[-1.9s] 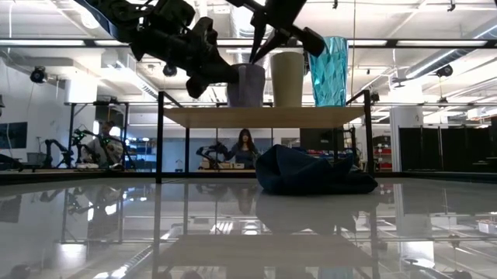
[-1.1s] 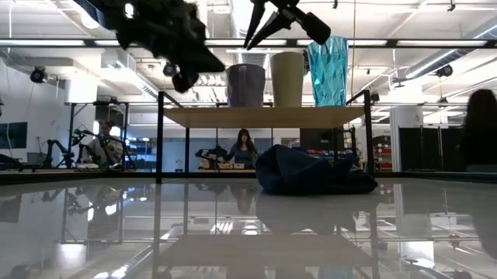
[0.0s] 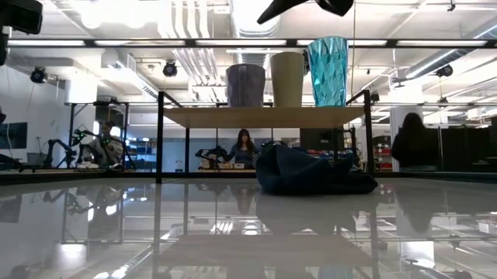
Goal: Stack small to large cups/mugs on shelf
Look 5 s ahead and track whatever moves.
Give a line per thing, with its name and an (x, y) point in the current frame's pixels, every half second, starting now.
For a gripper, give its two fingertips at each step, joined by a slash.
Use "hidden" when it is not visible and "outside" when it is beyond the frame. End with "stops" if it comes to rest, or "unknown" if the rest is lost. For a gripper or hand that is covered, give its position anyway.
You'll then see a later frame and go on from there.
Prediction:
robot's left gripper: (6, 68)/(8, 60) (120, 61)/(122, 54) (192, 86)/(195, 81) (200, 93)/(203, 89) (189, 80)/(191, 75) (121, 56)/(121, 46) (74, 53)/(76, 42) outside outside outside outside
robot's right gripper: (237, 1)/(259, 23) outside outside outside outside outside outside outside outside outside outside

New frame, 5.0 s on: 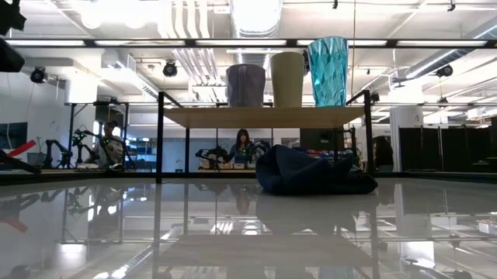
dark blue mug with tan base: hidden hidden hidden hidden hidden (42, 32) (150, 41) (194, 54) (194, 68) (194, 80) (196, 84)
robot's left gripper: outside outside outside outside outside (68, 37)/(68, 37) (176, 48)/(176, 48) (199, 64)/(199, 64) (201, 83)/(201, 83) (198, 92)/(198, 92) (199, 94)/(199, 94)
robot's right gripper: outside (315, 1)/(315, 1) (317, 3)/(317, 3) (317, 4)/(317, 4) (320, 3)/(320, 3) (320, 2)/(320, 2) outside outside outside stops

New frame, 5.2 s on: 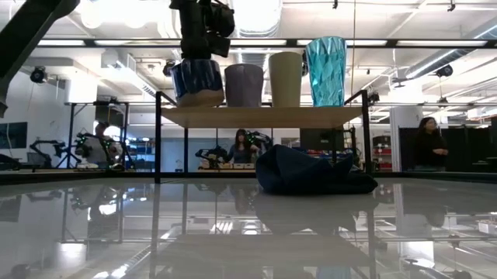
robot's left gripper: (202, 93)/(202, 93) (202, 96)/(202, 96) (208, 96)/(208, 96) (208, 94)/(208, 94) (207, 81)/(207, 81) (191, 26)/(191, 21) (220, 65)/(221, 63) (215, 76)/(216, 76) (211, 75)/(212, 75) (209, 46)/(210, 44) (224, 59)/(225, 58)

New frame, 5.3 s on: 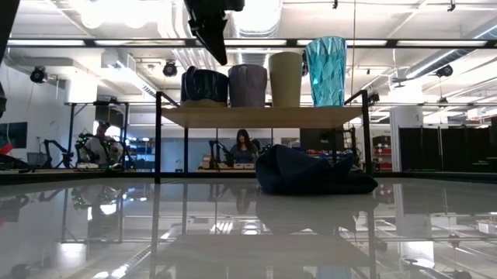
robot's left gripper: (226, 67)/(227, 66) (226, 73)/(227, 73) (223, 77)/(224, 77) (224, 76)/(225, 76) outside outside outside outside outside (116, 55)/(110, 47) (134, 84)/(131, 77)
robot's right gripper: outside outside outside outside outside outside outside outside outside outside (400, 34)/(400, 34)

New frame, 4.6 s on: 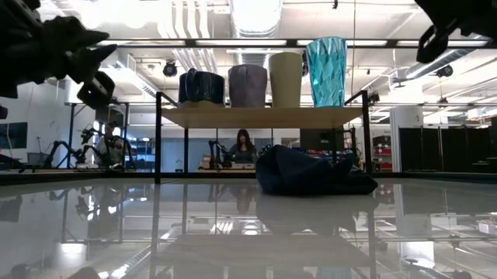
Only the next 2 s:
robot's left gripper: (120, 60)/(114, 53) (135, 86)/(132, 79) stops
robot's right gripper: outside (396, 57)/(396, 57) (395, 80)/(395, 80) stops

